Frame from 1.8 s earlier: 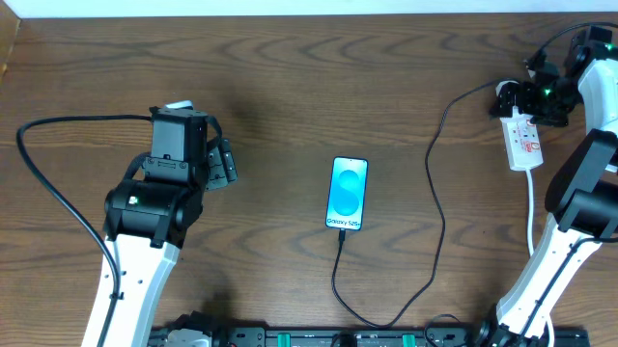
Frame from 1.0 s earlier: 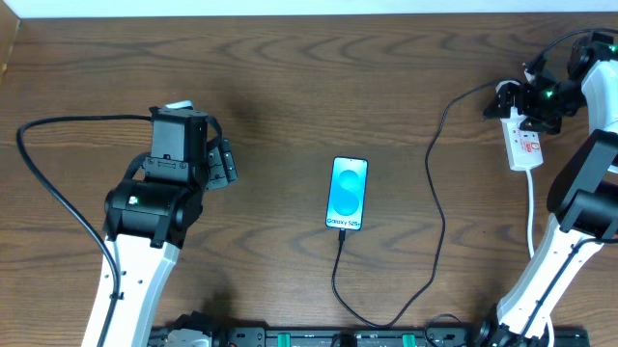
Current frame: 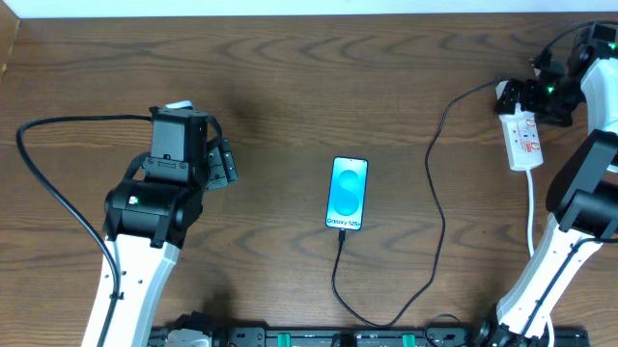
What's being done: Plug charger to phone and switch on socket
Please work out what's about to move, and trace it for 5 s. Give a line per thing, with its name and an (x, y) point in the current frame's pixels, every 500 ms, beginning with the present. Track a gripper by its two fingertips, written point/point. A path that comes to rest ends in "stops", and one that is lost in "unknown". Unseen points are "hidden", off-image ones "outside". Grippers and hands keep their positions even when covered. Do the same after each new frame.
robot's left gripper: (172, 165)/(218, 152) (172, 165)/(218, 152) (172, 165)/(218, 152) (172, 165)/(218, 152) (172, 165)/(218, 152) (172, 165)/(218, 152) (172, 165)/(218, 152) (172, 165)/(218, 152) (165, 206)/(211, 193) (163, 196)/(204, 182) (154, 198)/(192, 183)
robot's right gripper: (498, 105)/(536, 115) (495, 106)/(533, 116) (491, 110)/(528, 121) (492, 110)/(529, 120) (497, 97)/(533, 111) (540, 83)/(588, 102) (553, 79)/(607, 98) stops

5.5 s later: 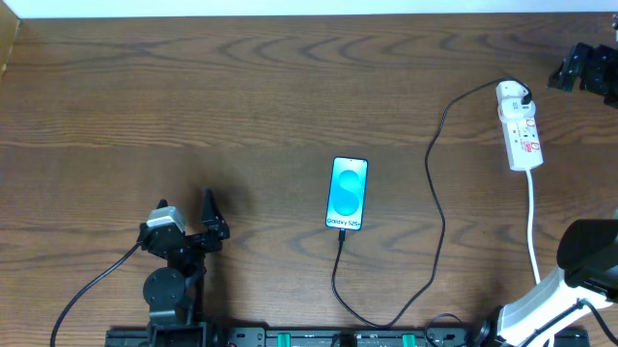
robot's right gripper: (553, 79)/(607, 98) (553, 79)/(607, 98) (553, 79)/(607, 98) (562, 68)/(616, 85) (570, 52)/outside (521, 109)/(579, 118) (491, 171)/(546, 176) (486, 187)/(541, 190) (483, 191)/(539, 196) stops

